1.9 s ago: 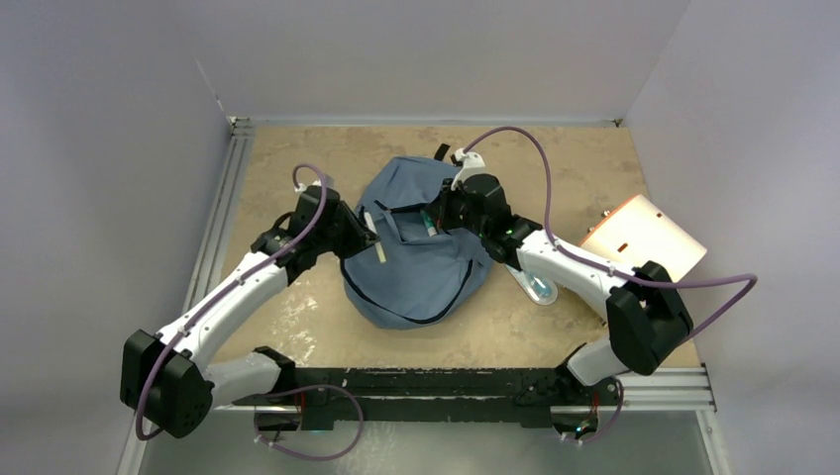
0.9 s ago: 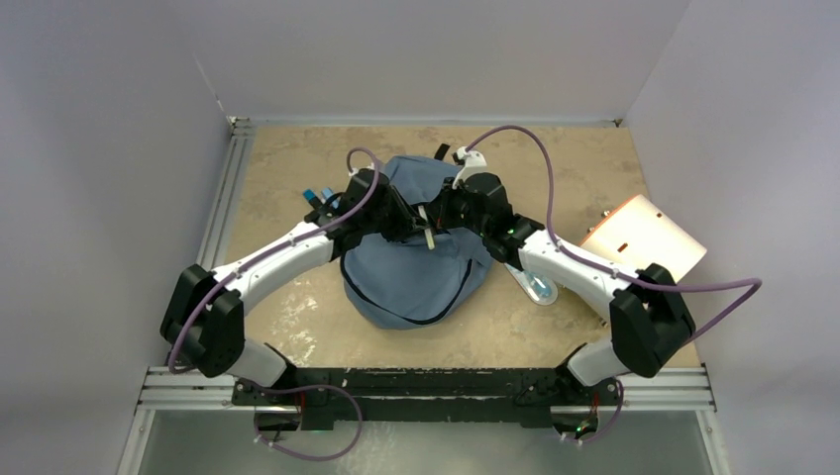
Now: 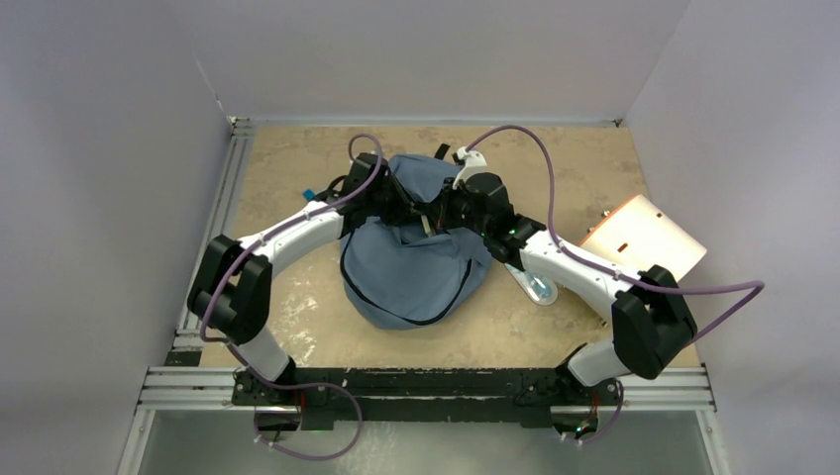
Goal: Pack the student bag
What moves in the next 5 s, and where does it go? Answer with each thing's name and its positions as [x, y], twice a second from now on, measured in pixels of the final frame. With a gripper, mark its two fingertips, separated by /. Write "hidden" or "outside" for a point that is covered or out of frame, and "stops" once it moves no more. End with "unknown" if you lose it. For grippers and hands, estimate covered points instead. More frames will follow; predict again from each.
robot's left gripper: [421, 212]/[423, 210] [416, 217]/[430, 207] [404, 222]/[419, 217] [356, 231]/[372, 224] [319, 221]/[336, 212] [310, 207]/[326, 199] [308, 209]/[322, 202] [308, 214]/[322, 206] [309, 211]/[322, 204] [309, 207]/[323, 200] [307, 213]/[320, 207]

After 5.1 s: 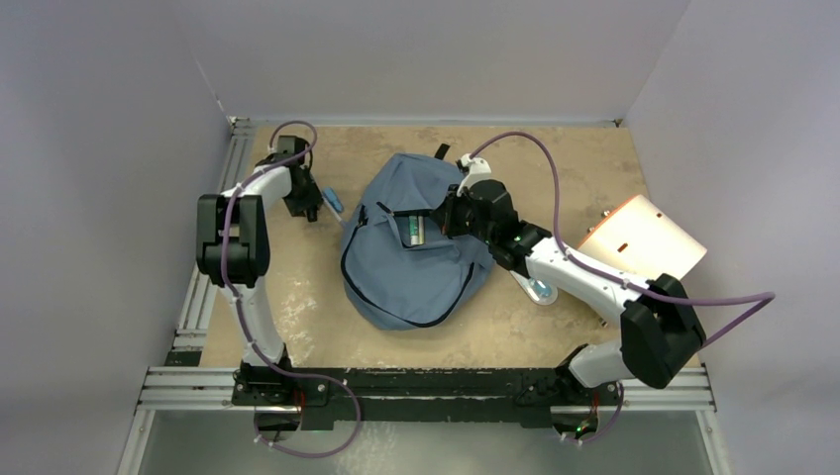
black marker with blue cap: [311, 206] [308, 205] [309, 206] [314, 216] [323, 227] [369, 239] [413, 248] [422, 234] [421, 227] stops
robot's left gripper: [305, 213]/[318, 208] [303, 210]/[316, 205] [305, 208]/[313, 205] [315, 221]/[324, 218] [321, 227]/[330, 223] [363, 237]/[371, 233] [412, 255]/[419, 251] [422, 237]/[430, 233] [419, 231]/[427, 227] [412, 213]/[419, 209] [417, 214]/[427, 208]

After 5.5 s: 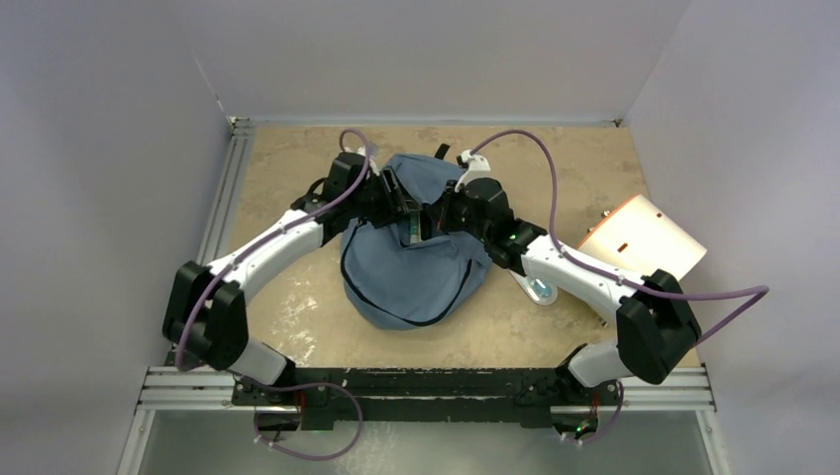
white and lavender pen: hidden hidden [332, 213] [332, 213] [332, 213] [332, 213] [332, 213] [331, 213] [329, 216] [326, 221] [325, 229]
robot's left gripper: [405, 215]/[420, 207] [346, 218]/[362, 210] [314, 222]/[328, 213] [319, 211]/[331, 205] [321, 216]/[333, 210] [322, 214]/[333, 208] [323, 212]/[333, 206] [323, 211]/[333, 206] [320, 211]/[330, 207] [317, 213]/[323, 212] [318, 221]/[322, 220]

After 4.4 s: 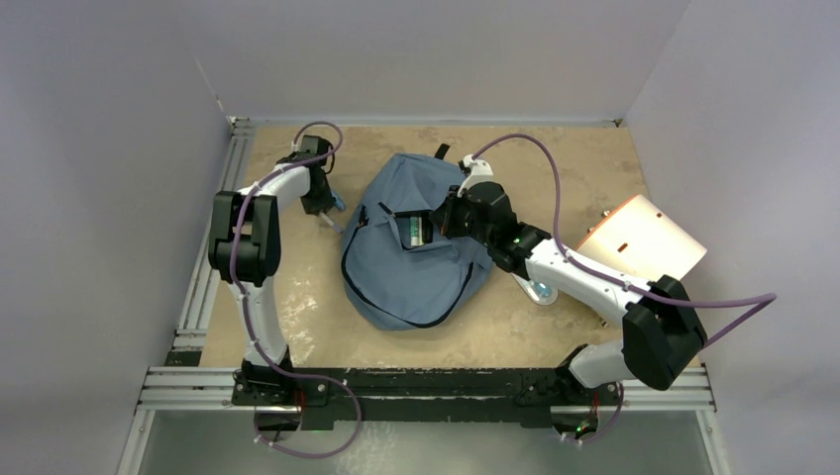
white and lavender pen: [327, 219] [325, 227] [323, 236] [356, 252] [394, 263] [414, 251] [421, 238] [421, 233] stops
robot's left gripper: [316, 213]/[324, 211] [318, 215]/[322, 214] [319, 223]/[323, 221] [359, 239]/[363, 238] [399, 250]/[402, 250] [419, 238]/[422, 238] [421, 225]/[425, 224] [421, 213]/[425, 212] [413, 218]/[424, 214] [404, 230]/[417, 228] [406, 237]/[411, 237]

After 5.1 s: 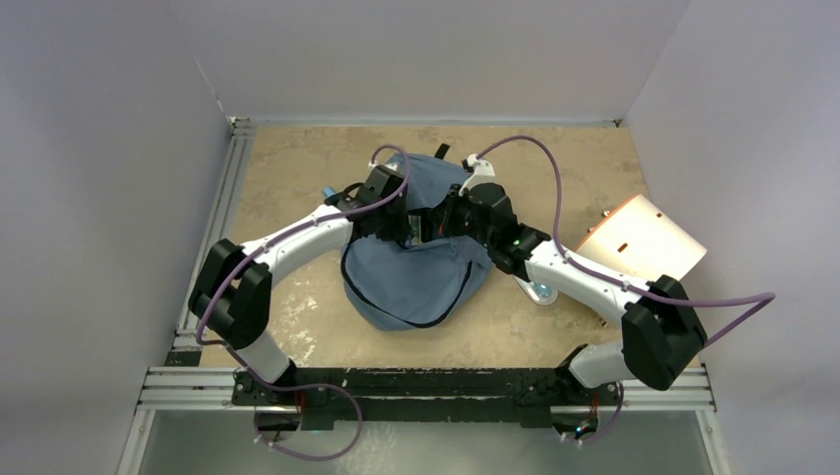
small light blue eraser: [333, 198] [333, 198] hidden hidden [333, 198] [333, 198] [332, 202] [329, 206] [328, 211] [346, 217] [379, 251]
robot's left gripper: [407, 235]/[412, 234] [417, 215]/[425, 214] [408, 223]/[419, 221] [343, 208]/[359, 202] [326, 203]/[350, 194] [324, 203]/[345, 193] [325, 209]/[345, 200] [328, 208]/[339, 203] [323, 214]/[331, 211] [341, 229]/[349, 226] [377, 267]/[384, 265]

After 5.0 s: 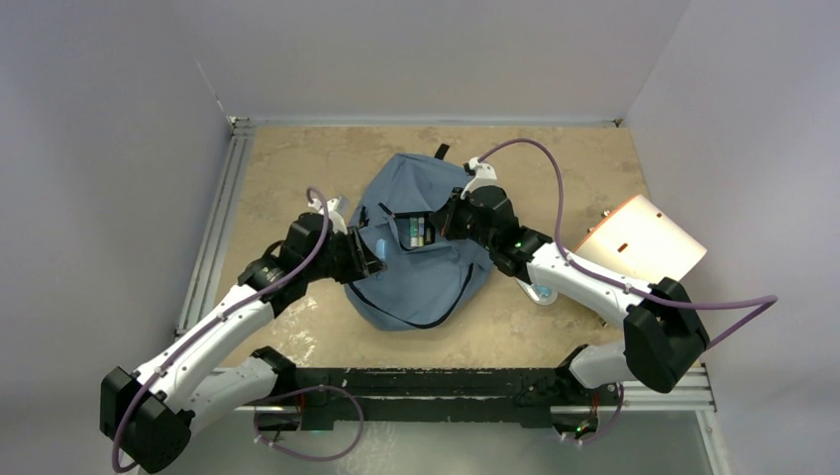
small light blue eraser: [381, 253] [405, 245] [419, 234] [426, 230] [431, 234] [431, 237] hidden [432, 241] stops
robot's left gripper: [378, 268]/[385, 266] [402, 267]/[409, 266] [415, 246]/[422, 245] [420, 231]/[428, 229] [415, 229]/[431, 226] [377, 240]/[393, 236] [355, 230]/[372, 222] [344, 228]/[359, 220] [346, 233]/[361, 225] [338, 255]/[352, 248] [338, 262]/[352, 254]
robot's right gripper: [431, 216]/[431, 216] [431, 216]/[431, 216] [431, 216]/[431, 216] [431, 216]/[431, 216] [431, 216]/[431, 216] [429, 219]/[429, 219] [423, 242]/[427, 241] [425, 214]/[444, 210] [401, 189]/[419, 182] [373, 210]/[385, 199] [365, 211]/[376, 197]

